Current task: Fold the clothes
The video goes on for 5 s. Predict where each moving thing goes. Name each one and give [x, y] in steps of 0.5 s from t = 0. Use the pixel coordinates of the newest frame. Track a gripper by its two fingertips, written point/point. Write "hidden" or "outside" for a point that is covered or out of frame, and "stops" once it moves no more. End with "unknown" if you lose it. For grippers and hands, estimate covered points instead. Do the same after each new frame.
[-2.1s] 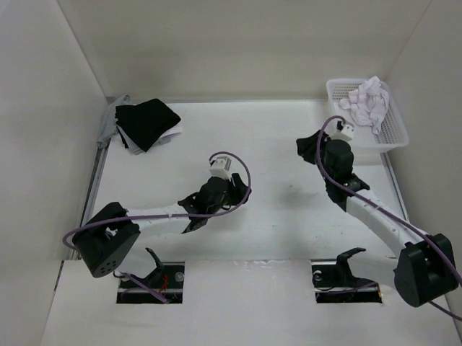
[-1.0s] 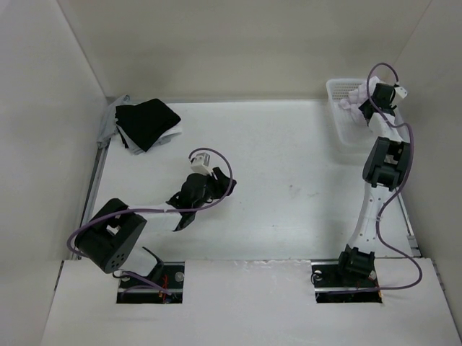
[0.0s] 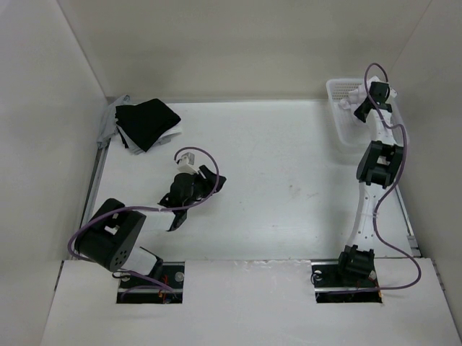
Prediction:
white tank top: [368, 101] [338, 113] [306, 125] [282, 152] [261, 183] [250, 199] [250, 199] [246, 203] [238, 195] [234, 171] [235, 140]
robot's left gripper: [216, 180]/[224, 177] [216, 180]/[224, 177] [211, 173]/[219, 171] [192, 172]/[199, 169] [212, 202]/[217, 202] [224, 227]/[234, 229] [224, 237]/[235, 239] [227, 229]/[229, 229] [173, 138]/[175, 138] [174, 116]/[176, 116] [176, 86]/[178, 86]
robot's right gripper: [361, 118]/[361, 118] [359, 102]/[359, 102] [335, 55]/[335, 55] [262, 132]/[262, 132] [272, 161]/[272, 161] [272, 208]/[279, 209] [261, 226]/[268, 226] [260, 221]/[260, 221] [287, 163]/[287, 163] [276, 130]/[276, 130] [272, 125]/[272, 125]

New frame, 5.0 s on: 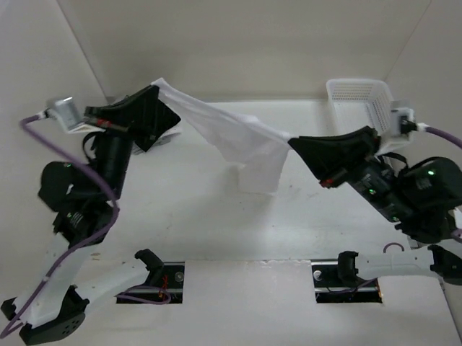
white tank top: [237, 137] [212, 171] [235, 178] [237, 181] [237, 182] [236, 182] [232, 182] [231, 182] [232, 182] [235, 181] [245, 177]
robot's left gripper: [155, 84]/[157, 84] [138, 86]/[140, 87] [186, 91]/[191, 89] [212, 157]/[215, 157] [210, 228]/[220, 229] [210, 231]/[212, 231] [190, 200]/[192, 199] [183, 184]/[185, 183] [184, 204]/[192, 201] [180, 213]/[190, 208] [190, 218]/[199, 216]
robot's right gripper: [288, 133]/[288, 133] [267, 129]/[267, 129] [259, 96]/[259, 96] [263, 139]/[263, 139] [270, 175]/[271, 175] [270, 179]/[274, 180] [267, 189]/[273, 191] [258, 192]/[258, 192] [269, 177]/[274, 180] [263, 188]/[263, 188] [279, 170]/[282, 172]

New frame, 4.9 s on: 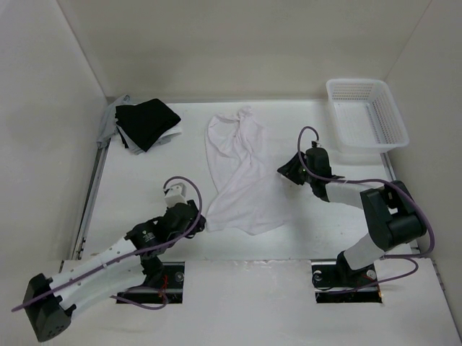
white tank top: [245, 177] [245, 177] [245, 176] [241, 174] [239, 174] [254, 174] [264, 177] [260, 187] [255, 189] stops
robot's left gripper: [195, 221]/[204, 219] [203, 224]/[214, 223] [208, 215]/[210, 215] [192, 202]/[194, 201] [189, 198]/[191, 197] [188, 190]/[189, 189] [182, 192]/[183, 191] [184, 204]/[186, 203] [183, 202]/[185, 201] stops
robot's right gripper: [279, 169]/[283, 172] [278, 171]/[282, 174] [277, 173]/[282, 177] [267, 163]/[272, 167] [271, 158]/[271, 158] [281, 142]/[281, 142] [292, 135]/[292, 135] [276, 130]/[280, 132] [273, 208]/[277, 209] [265, 205]/[270, 206] [264, 206]/[268, 207]

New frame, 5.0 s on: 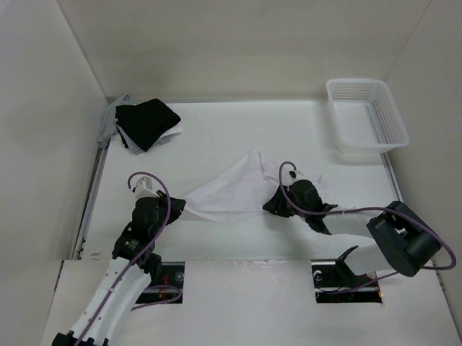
white tank top: [253, 190] [252, 190] [242, 176] [215, 173] [217, 166] [220, 70] [224, 149] [225, 181] [223, 160] [223, 146] [223, 148]
robot's left gripper: [182, 201]/[184, 200] [182, 201]/[183, 200] [155, 141]/[156, 141] [109, 125]/[110, 126] [160, 79]/[161, 78] [145, 69]/[145, 68] [173, 193]/[174, 192] [164, 199]/[165, 198] [179, 133]/[180, 131] [178, 129]/[183, 123] [175, 183]/[180, 177]
robot's right gripper: [264, 206]/[268, 207] [267, 205]/[267, 205] [303, 139]/[303, 139] [313, 123]/[313, 123] [268, 73]/[268, 73] [290, 63]/[290, 63] [274, 218]/[274, 218] [271, 234]/[271, 234] [262, 130]/[262, 130] [265, 122]/[268, 125] [267, 173]/[269, 174]

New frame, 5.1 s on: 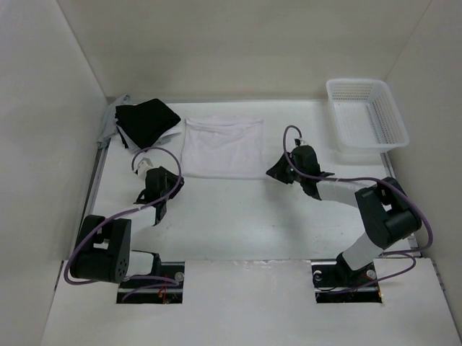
white tank top: [223, 148] [223, 148] [223, 148] [222, 161] [223, 179] [229, 205] [232, 191] [232, 197] [234, 202] stops
robot's left gripper: [176, 182]/[181, 177] [177, 176]/[181, 170] [180, 172]/[181, 171] [178, 173]/[179, 172] [152, 158]/[152, 158] [175, 165]/[176, 164] [185, 146]/[186, 145] [179, 176]/[180, 175] [178, 198]/[179, 197] [173, 209]/[177, 204] [211, 206]/[216, 204]
robot's right gripper: [267, 172]/[268, 172] [268, 174]/[272, 176] [266, 176]/[269, 178] [269, 176]/[269, 176] [293, 175]/[293, 175] [283, 161]/[283, 161] [282, 148]/[282, 148] [283, 186]/[283, 186] [282, 212]/[282, 212] [282, 218]/[287, 221] [277, 210]/[282, 213]

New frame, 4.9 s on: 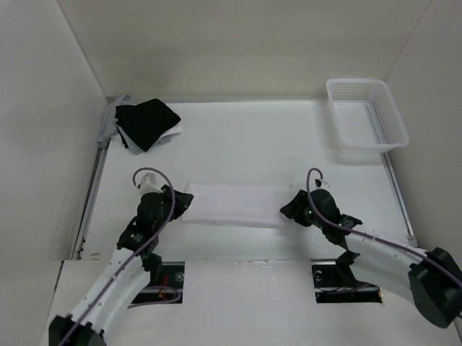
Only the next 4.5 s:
robot's left gripper: [188, 199]/[191, 195] [225, 204]/[230, 203] [226, 201]/[231, 199] [206, 189]/[210, 187] [186, 187]/[189, 184] [214, 199]/[218, 197] [218, 206]/[221, 205] [214, 210]/[217, 209] [201, 202]/[206, 201] [186, 199]/[195, 194]
robot's right gripper: [281, 210]/[288, 214] [279, 208]/[279, 208] [298, 190]/[298, 190] [255, 185]/[255, 185] [211, 206]/[217, 204] [234, 182]/[234, 182] [218, 191]/[218, 191] [215, 181]/[215, 181] [217, 157]/[219, 158] [283, 157]/[289, 160]

